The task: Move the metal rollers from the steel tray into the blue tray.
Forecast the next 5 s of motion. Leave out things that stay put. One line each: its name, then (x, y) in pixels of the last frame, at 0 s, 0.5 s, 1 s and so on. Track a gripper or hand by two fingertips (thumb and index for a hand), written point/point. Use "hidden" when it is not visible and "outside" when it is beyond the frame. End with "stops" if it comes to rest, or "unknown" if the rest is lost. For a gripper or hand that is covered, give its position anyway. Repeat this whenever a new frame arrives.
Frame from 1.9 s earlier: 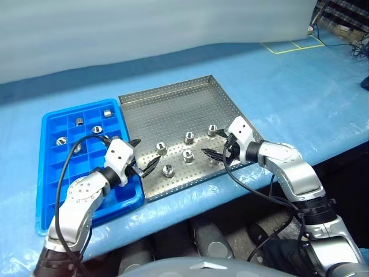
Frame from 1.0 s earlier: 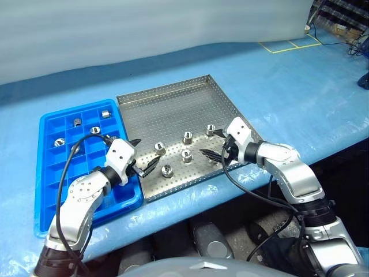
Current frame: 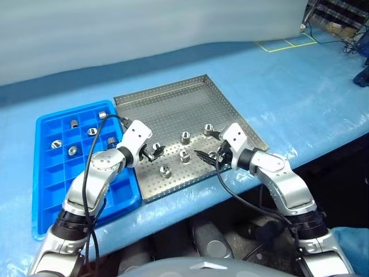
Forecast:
shiny metal roller: (157, 148) (152, 149) (150, 149) (131, 140) (106, 144) (93, 147) (80, 150) (73, 158) (60, 170) (34, 191) (31, 193)
shiny metal roller: (165, 171) (160, 172) (159, 172) (161, 172) (167, 171) (171, 170) (176, 169) (176, 169) (168, 171) (151, 174) (149, 174)
shiny metal roller: (184, 155) (179, 155) (178, 155) (180, 156) (186, 156) (191, 156) (196, 156) (196, 156) (188, 156) (169, 156) (167, 156)
shiny metal roller: (185, 137) (179, 137) (178, 137) (180, 137) (187, 138) (193, 138) (199, 138) (199, 138) (189, 138) (168, 138) (166, 138)
shiny metal roller: (208, 129) (202, 129) (200, 128) (203, 129) (210, 130) (216, 131) (222, 133) (222, 133) (212, 131) (190, 128) (188, 127)
left gripper: (148, 135)/(165, 146) (146, 143)/(161, 151) (146, 145)/(159, 149) (128, 136)/(141, 140) (101, 141)/(114, 144) (87, 144)/(102, 145) (73, 147)/(89, 146) (23, 148)/(57, 132) (38, 142)/(83, 125) (132, 151)/(157, 154) (142, 164)/(163, 171)
right gripper: (209, 133)/(194, 151) (211, 136)/(195, 154) (211, 134)/(195, 152) (184, 144)/(175, 170) (172, 146)/(166, 175) (174, 144)/(167, 172) (177, 142)/(167, 168) (181, 139)/(171, 164) (192, 138)/(180, 161) (212, 139)/(197, 160) (214, 137)/(198, 158)

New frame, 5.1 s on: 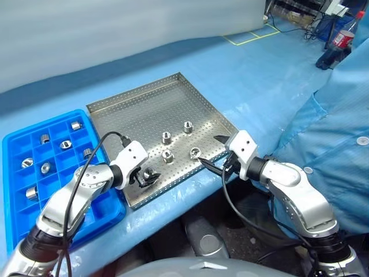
shiny metal roller: (32, 193) (33, 192) (37, 186) (64, 167) (91, 148) hidden hidden (61, 168) (30, 197) (26, 200) (28, 198)
shiny metal roller: (149, 174) (149, 168) (141, 149) (110, 160) (80, 172) hidden hidden (56, 193) (30, 224) (26, 228) (28, 225)
shiny metal roller: (167, 156) (168, 156) (172, 155) hidden hidden hidden hidden (190, 156) (167, 158) (164, 157) (164, 156)
shiny metal roller: (167, 138) (167, 137) (171, 137) (193, 139) (214, 141) hidden hidden (191, 138) (178, 139) hidden hidden
shiny metal roller: (188, 127) (189, 127) (194, 128) (216, 133) (239, 139) (238, 139) (238, 139) (214, 131) hidden hidden hidden
left gripper: (140, 167)/(161, 174) (144, 166)/(157, 170) (139, 143)/(151, 149) (104, 156)/(120, 158) (69, 169)/(88, 167) (88, 149)/(115, 152) (116, 125)/(142, 133) (169, 134)/(187, 144) (168, 141)/(187, 149) (162, 144)/(179, 151) (157, 141)/(171, 148)
right gripper: (213, 137)/(198, 158) (212, 136)/(196, 157) (203, 136)/(189, 156) (184, 143)/(173, 166) (164, 149)/(158, 175) (173, 143)/(164, 168) (181, 137)/(170, 161) (222, 132)/(205, 151) (229, 133)/(210, 152) (226, 133)/(207, 152) (221, 133)/(203, 152)
human hand: outside outside outside outside outside outside outside (348, 122)/(344, 119) (208, 138)/(199, 133) (153, 140)/(143, 135) (112, 137)/(104, 134)

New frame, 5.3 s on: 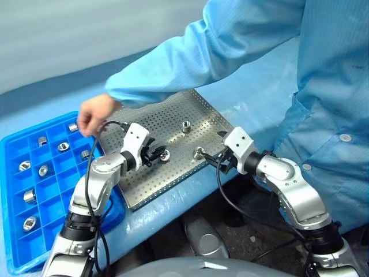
shiny metal roller: (30, 196) hidden (39, 187) (37, 189) (35, 192) (36, 190) (47, 180) (67, 164) (83, 153) (89, 150) (91, 149)
shiny metal roller: (29, 223) (38, 213) (64, 132) (101, 124) (138, 138) (139, 138) (149, 137) (166, 135) (180, 134) (184, 134) (186, 134)
shiny metal roller: (164, 155) (175, 154) (180, 153) (177, 152) (174, 150) (171, 146) (142, 148) (108, 161) (89, 175) (82, 179) hidden
shiny metal roller: (186, 127) (195, 127) (195, 128) (193, 127) (190, 127) (191, 127) (201, 129) (220, 132) (234, 137) (238, 138) (241, 139)
left gripper: (155, 138)/(166, 147) (158, 144)/(173, 152) (165, 144)/(180, 153) (168, 144)/(183, 152) (171, 144)/(184, 151) (169, 140)/(182, 146) (140, 142)/(155, 147) (103, 156)/(122, 159) (81, 170)/(103, 170) (76, 170)/(99, 169) (84, 155)/(107, 157)
right gripper: (217, 133)/(201, 152) (212, 133)/(197, 153) (214, 134)/(199, 154) (216, 135)/(200, 155) (217, 136)/(201, 156) (214, 137)/(198, 158) (197, 139)/(185, 160) (187, 137)/(177, 159) (184, 135)/(174, 157) stops
human hand: (88, 135)/(81, 133) (42, 191)/(34, 190) (64, 130)/(56, 127) (160, 115)/(153, 112) (271, 122)/(265, 118) (331, 82)/(326, 79) outside outside outside outside outside

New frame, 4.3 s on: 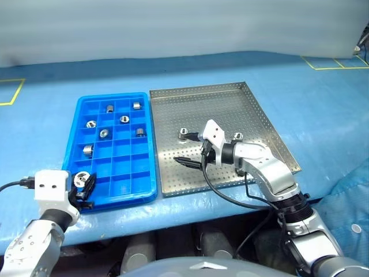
shiny metal roller: (88, 150) (90, 149) (88, 151) (64, 167) (37, 189) (38, 187) (40, 186) (40, 185) (50, 177) (60, 168) hidden
shiny metal roller: (183, 134) (185, 134) (183, 134) (170, 134) hidden hidden (145, 140) (149, 141) (129, 145) (108, 149) (95, 160)
shiny metal roller: (82, 179) hidden hidden (59, 212) (39, 240) (41, 238) (42, 236) (42, 236) hidden hidden hidden
shiny metal roller: (238, 138) (240, 139) (238, 138) (216, 132) (192, 128) (193, 128) (195, 128) (195, 128) hidden hidden hidden
left gripper: (73, 175)/(95, 174) (81, 161)/(104, 162) (101, 145)/(123, 148) (153, 127)/(173, 133) (148, 127)/(169, 133) (134, 129)/(159, 131) (129, 137)/(156, 140) (142, 138)/(159, 140) (121, 142)/(138, 144) (100, 146)/(117, 148) (87, 157)/(106, 158)
right gripper: (183, 136)/(174, 158) (184, 135)/(174, 157) (190, 135)/(178, 156) (211, 136)/(196, 155) (217, 138)/(201, 157) (213, 138)/(198, 158) (212, 138)/(197, 157) (212, 138)/(197, 157) (203, 135)/(189, 155) (193, 131)/(180, 152) (192, 131)/(179, 152)

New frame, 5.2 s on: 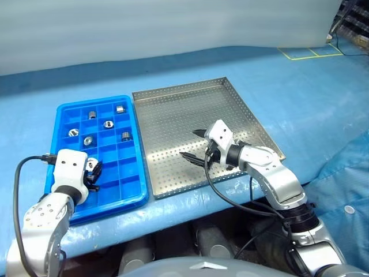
shiny metal roller: hidden hidden (60, 169) (58, 170) (57, 171) (56, 171) (58, 170) (61, 168) (64, 165) (74, 159) (90, 149)
shiny metal roller: (91, 164) (87, 173) (82, 182) (79, 187) (78, 188) (77, 188) hidden hidden hidden hidden (110, 165)
shiny metal roller: hidden hidden (56, 216) (55, 218) (54, 219) (54, 220) hidden hidden hidden hidden (86, 186)
shiny metal roller: hidden hidden (222, 134) (219, 135) (215, 137) (210, 138) (198, 143) (192, 139) (185, 135) (172, 137) (153, 145)
shiny metal roller: hidden hidden (217, 128) (210, 129) (195, 137) (179, 145) (171, 144) (169, 135) (167, 126) (154, 127) (135, 138)
left gripper: (82, 162)/(101, 162) (117, 151)/(137, 158) (151, 140)/(172, 154) (163, 134)/(184, 151) (155, 133)/(176, 149) (146, 132)/(168, 146) (126, 130)/(150, 141) (118, 135)/(142, 145) (109, 140)/(135, 150) (94, 152)/(122, 160) (78, 164)/(110, 169)
right gripper: (193, 132)/(179, 152) (205, 127)/(193, 143) (217, 123)/(207, 133) (217, 123)/(207, 131) (209, 124)/(199, 131) (201, 125)/(192, 131) (185, 128)/(177, 135) (178, 124)/(170, 132) (172, 119)/(163, 128) (157, 122)/(148, 132) (138, 133)/(129, 143)
human hand: outside outside (239, 95)/(235, 92) (223, 114)/(212, 109) (234, 106)/(226, 102) (245, 99)/(240, 96) (295, 125)/(288, 121) (307, 134)/(298, 130) (319, 144)/(308, 138) (334, 156)/(322, 149) (354, 174)/(342, 165)

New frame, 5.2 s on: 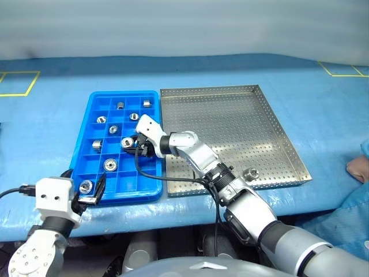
shiny metal roller: (97, 145) (96, 145) hidden hidden hidden (66, 164) (66, 164) (66, 164) (69, 162) hidden (82, 154)
shiny metal roller: (110, 165) (110, 165) hidden (98, 172) (91, 177) (84, 182) (84, 182) (85, 182) (86, 181) hidden (97, 173)
shiny metal roller: (86, 186) (87, 185) hidden (76, 196) (69, 202) (63, 209) (63, 209) (63, 209) (64, 207) (71, 201) hidden
shiny metal roller: (145, 148) (144, 147) (170, 107) (171, 109) (172, 107) (173, 106) (174, 107) (172, 119) (149, 137) (113, 157) (116, 173)
shiny metal roller: (127, 143) (131, 145) (130, 144) (121, 148) (113, 151) (105, 155) (105, 155) (105, 155) (108, 153) hidden (119, 148)
left gripper: (72, 169)/(105, 173) (86, 159)/(117, 165) (125, 123)/(149, 125) (145, 112)/(161, 112) (156, 108)/(169, 107) (166, 104)/(176, 102) (167, 106)/(176, 103) (161, 118)/(174, 114) (140, 132)/(153, 134) (107, 151)/(121, 157) (110, 168)/(122, 174)
right gripper: (130, 137)/(122, 148) (131, 130)/(122, 151) (155, 85)/(140, 97) (159, 78)/(147, 82) (161, 77)/(151, 79) (162, 76)/(154, 76) (163, 77)/(155, 77) (165, 76)/(156, 76) (176, 90)/(159, 111) (175, 120)/(163, 142) (175, 113)/(160, 133)
human hand: (362, 181)/(349, 172) (363, 181)/(350, 173) (360, 179)/(347, 171) (345, 167)/(332, 159) (335, 158)/(322, 151) (325, 149)/(313, 144) (325, 149)/(313, 144) (326, 150)/(313, 144) (338, 163)/(348, 154) (345, 170)/(338, 159) outside

